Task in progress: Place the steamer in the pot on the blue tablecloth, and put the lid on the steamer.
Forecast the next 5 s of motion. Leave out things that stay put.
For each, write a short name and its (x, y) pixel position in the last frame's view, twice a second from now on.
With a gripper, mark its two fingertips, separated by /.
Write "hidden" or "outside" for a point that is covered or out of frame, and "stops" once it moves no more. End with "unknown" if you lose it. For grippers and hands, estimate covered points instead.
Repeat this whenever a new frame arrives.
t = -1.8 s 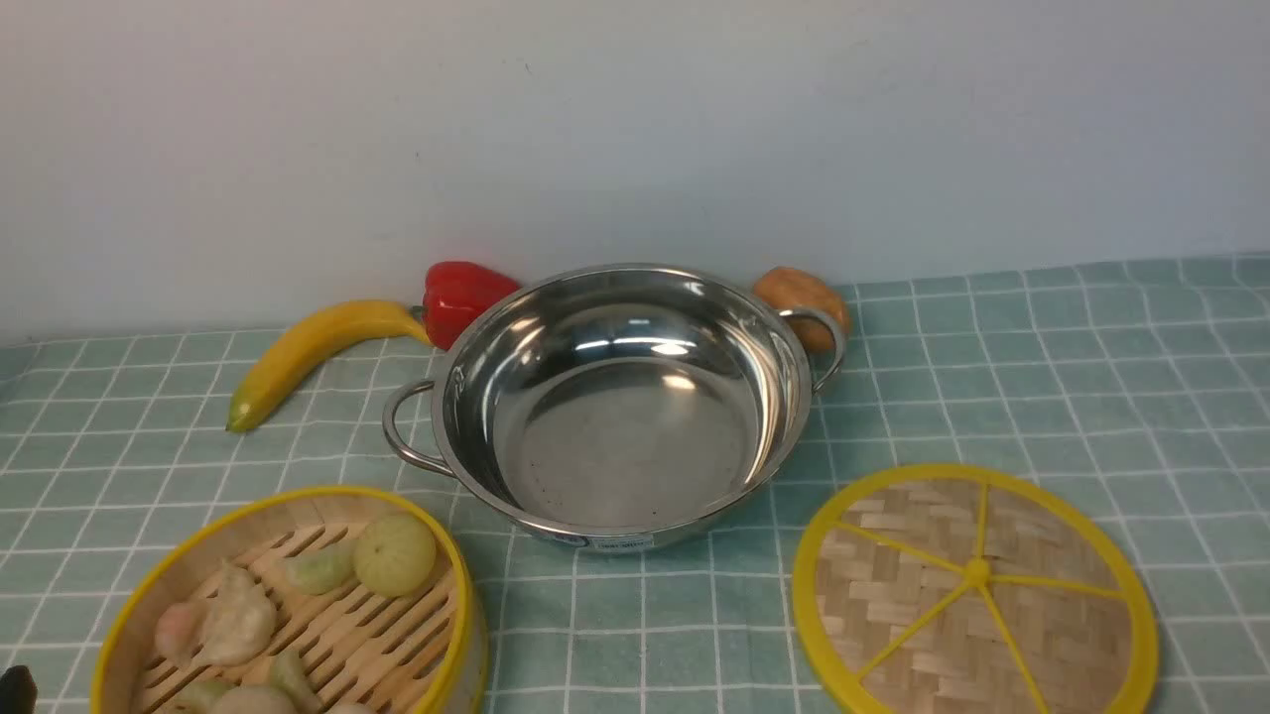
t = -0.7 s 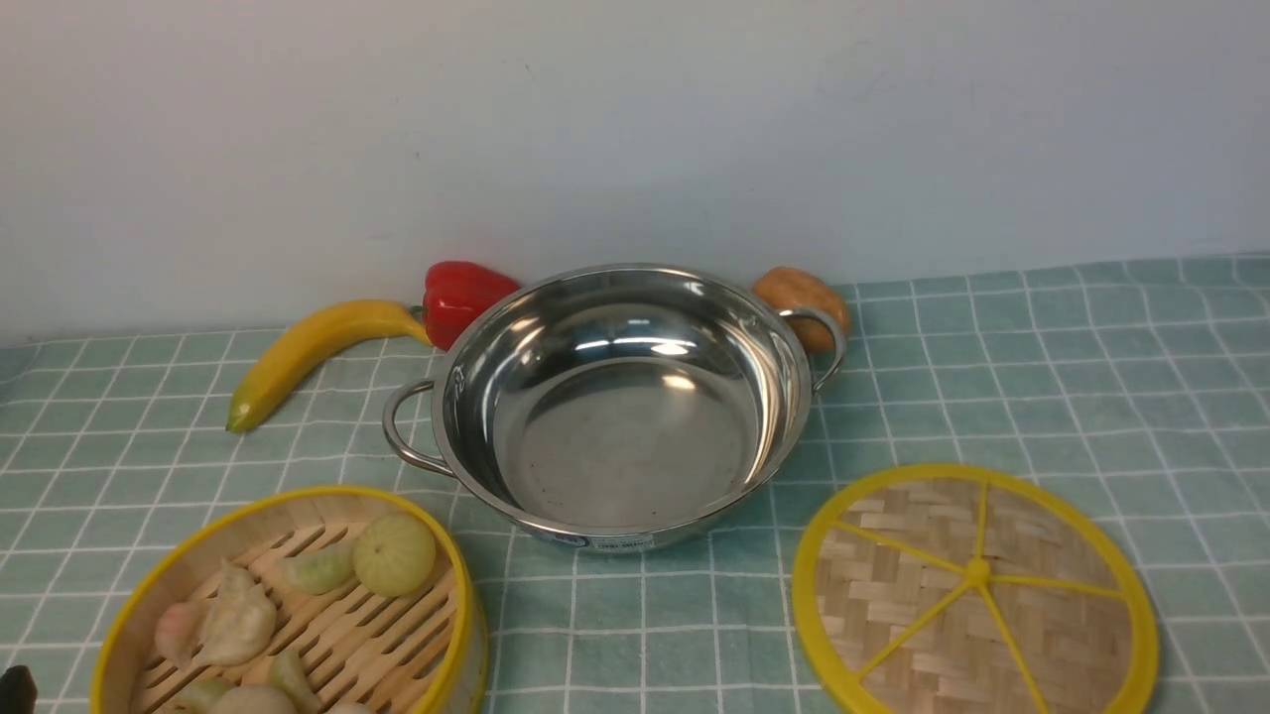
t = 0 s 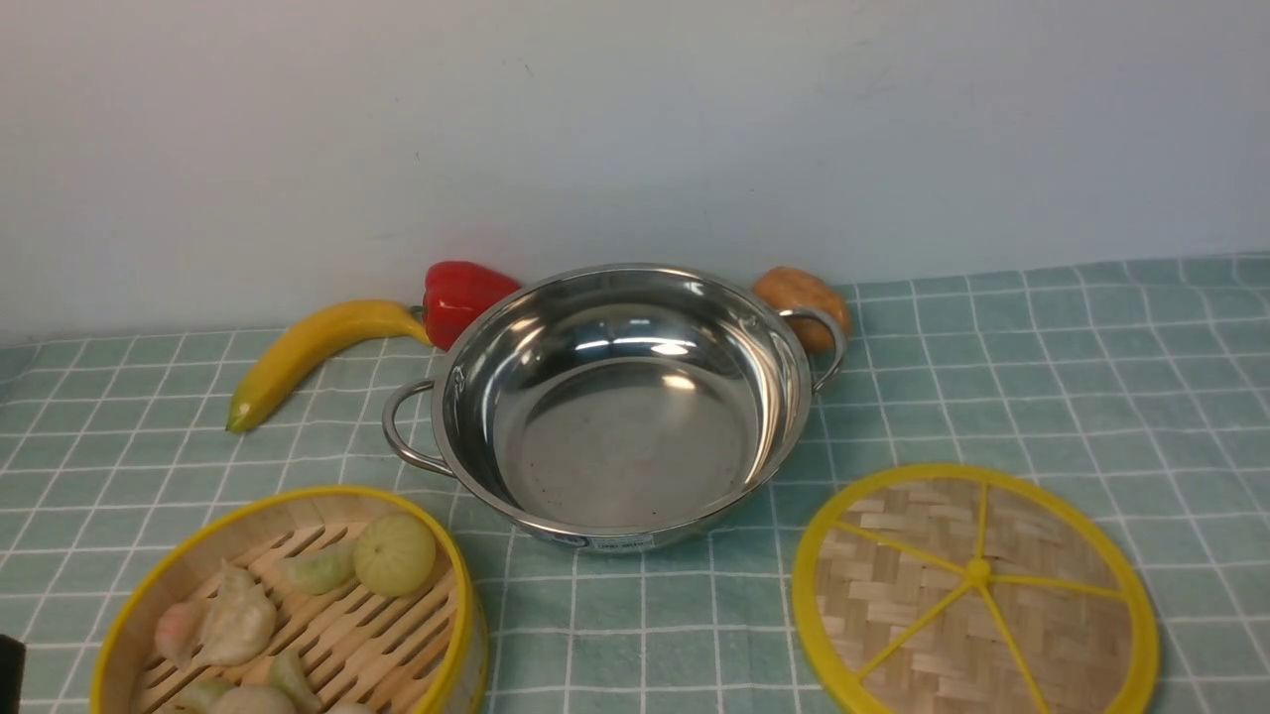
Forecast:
yellow-rimmed bamboo steamer with food: (290, 633) (290, 633) (290, 633) (290, 633) (290, 633) (290, 633) (287, 634) (285, 635) (284, 634) (228, 609) (307, 411)
robot's left gripper: outside/(2, 648) outside outside outside outside (43, 615)/(99, 609) (58, 655)/(110, 649) (70, 655)/(121, 645) (105, 683)/(117, 682) (51, 645)/(62, 643) outside

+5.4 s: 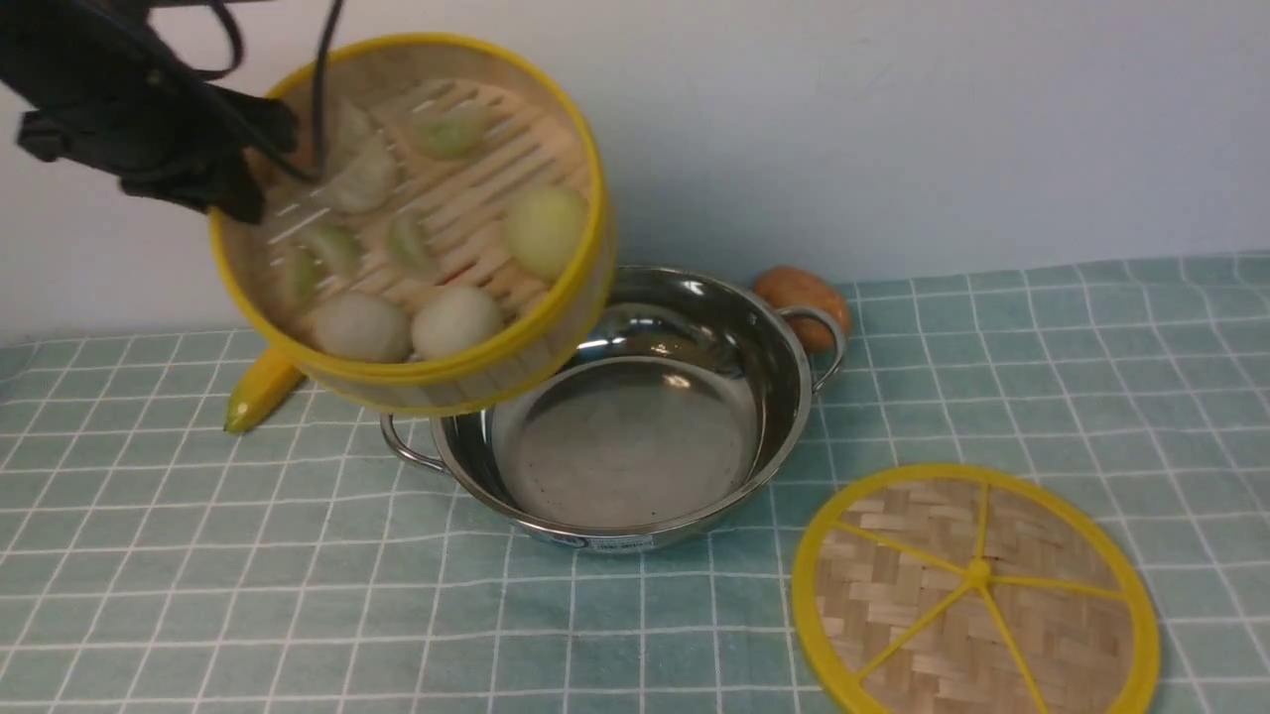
yellow-rimmed bamboo steamer with food: (413, 224) (537, 286) (597, 354) (621, 389) stops
woven bamboo lid with yellow spokes: (974, 599) (974, 599) (974, 599) (974, 599) (974, 599) (974, 599) (974, 599) (974, 599) (974, 599) (974, 599) (974, 555)
robot's left gripper: (226, 201)/(237, 201) (454, 284)/(462, 284) (479, 337)/(486, 337) (488, 367)/(495, 368) (475, 316)/(525, 318) outside outside (42, 40)/(42, 40) (177, 476)/(180, 477) stops
robot's right gripper: outside outside outside outside outside (1247, 456)/outside (941, 313)/(966, 319) (1040, 429)/(1083, 421) (964, 496)/(1002, 487) (974, 557)/(1011, 548) (964, 581)/(1001, 573)

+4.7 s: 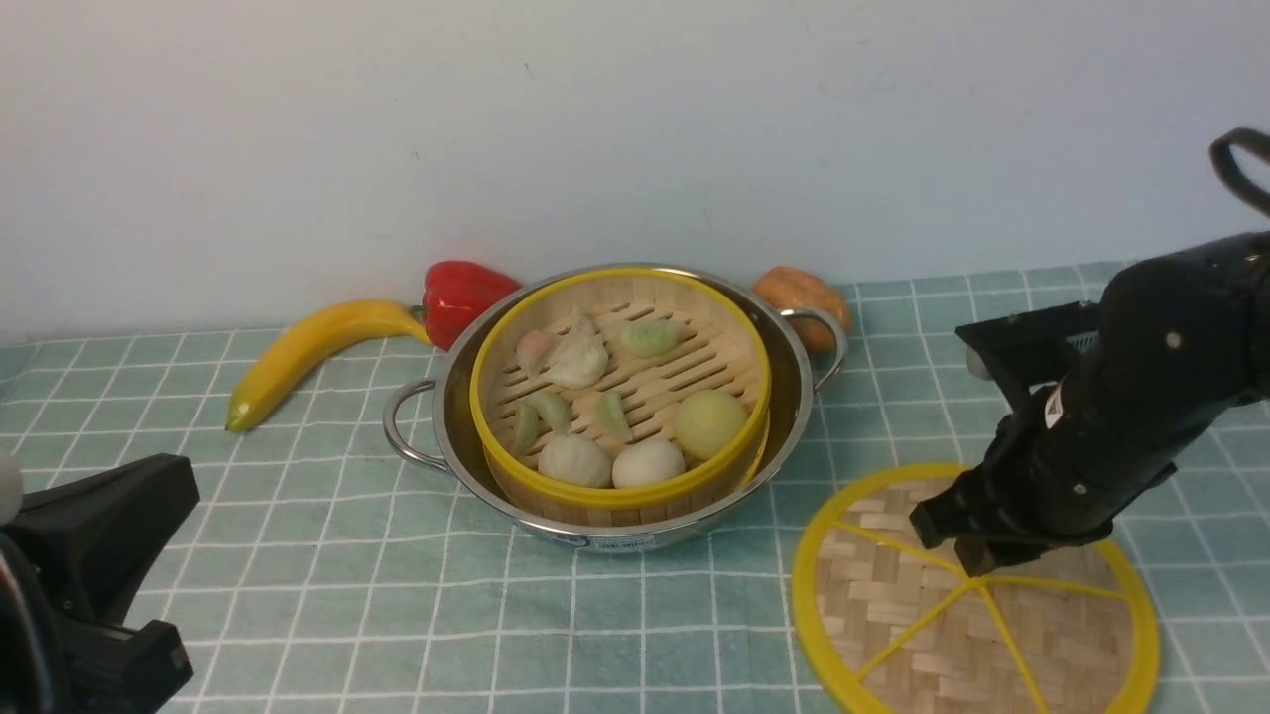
woven bamboo lid with yellow spokes: (974, 599) (974, 526) (974, 453) (790, 337) (653, 329) (625, 349) (622, 360) (620, 371) stops
robot's right gripper: (970, 557)/(1007, 549) (972, 582)/(996, 576) (1033, 507)/(1059, 500) (804, 292)/(826, 285) (661, 288)/(681, 281) (630, 309)/(650, 302) (633, 343)/(651, 335) (613, 331)/(631, 323) (610, 324)/(628, 316) (608, 341)/(625, 334) (602, 343)/(625, 334)

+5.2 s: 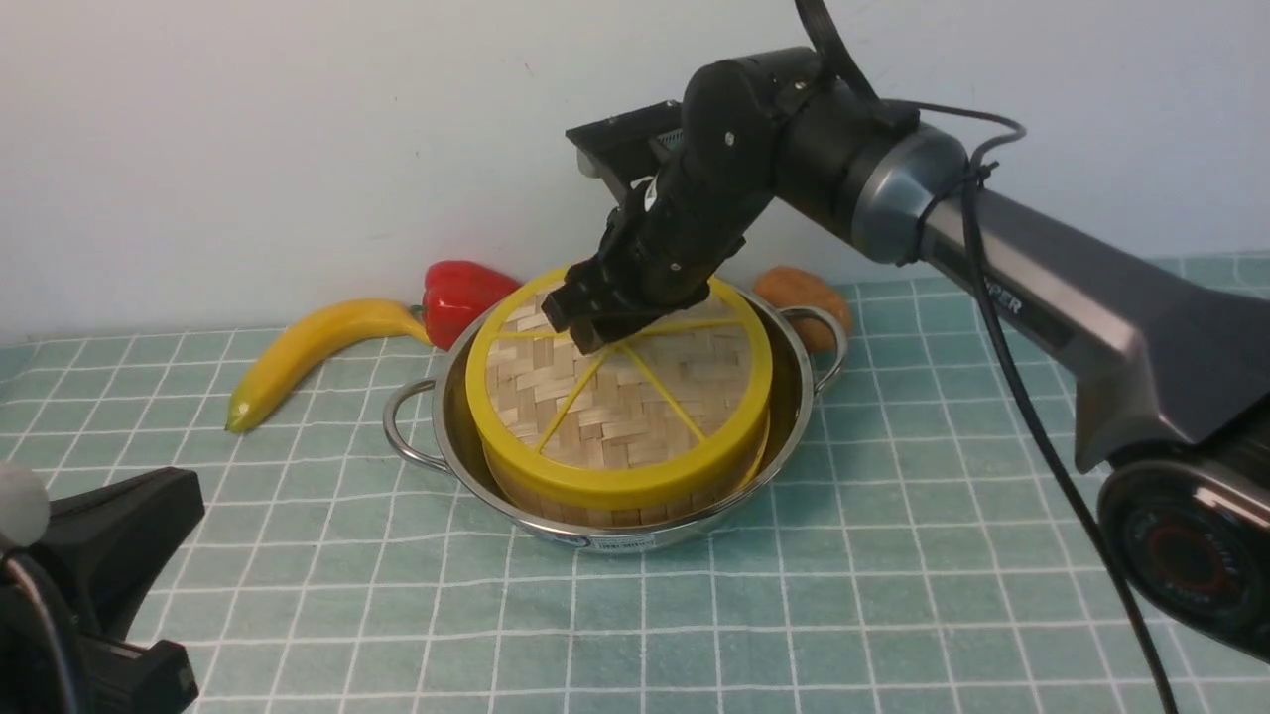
robot's left gripper: (185, 492)/(188, 493) (175, 476)/(179, 477) (34, 310)/(44, 311) (25, 303)/(39, 305) (52, 330)/(73, 333) (49, 330)/(76, 333) (45, 329)/(80, 334) (41, 329)/(84, 334) (38, 328)/(86, 335) outside/(48, 330) outside/(22, 650)
robot's right gripper: (583, 340)/(629, 322) (540, 58)/(619, 42) outside (1213, 241)/(1213, 241) (1147, 386)/(1149, 385) (1186, 367)/(1196, 361) outside outside outside stops

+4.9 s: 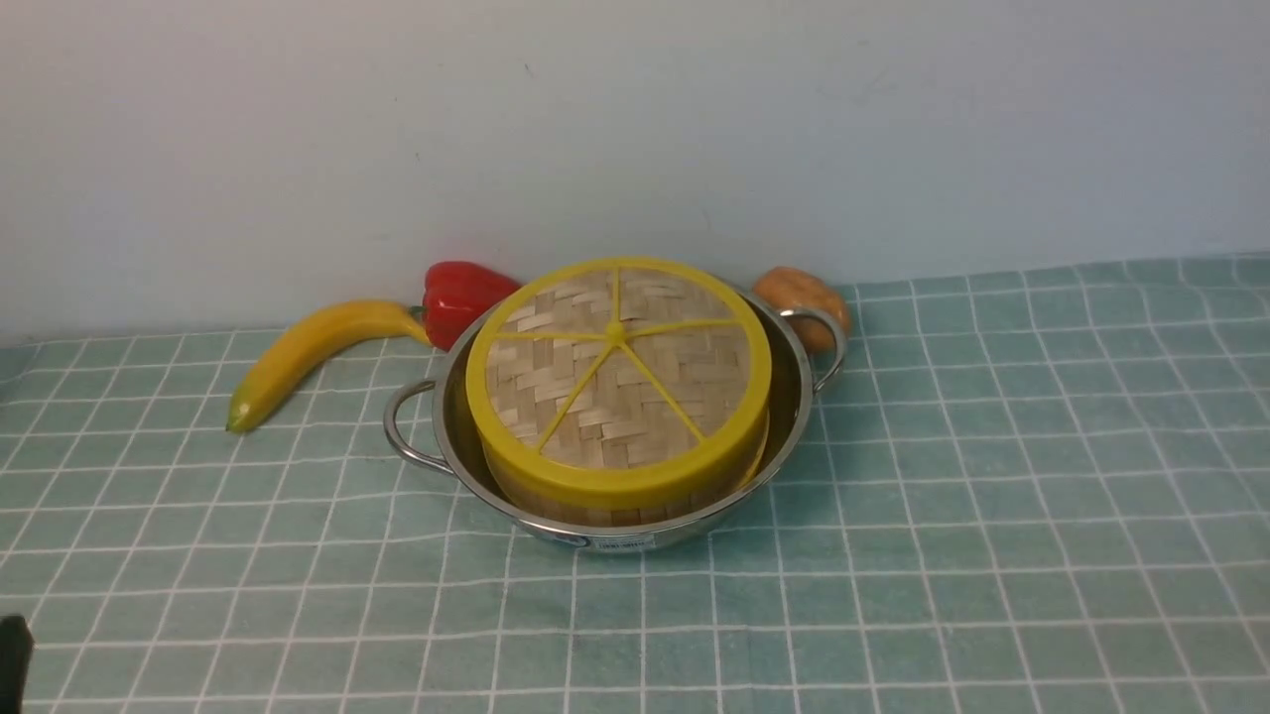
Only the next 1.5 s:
robot's left gripper: outside/(4, 611) (2, 668)/(67, 675) stops

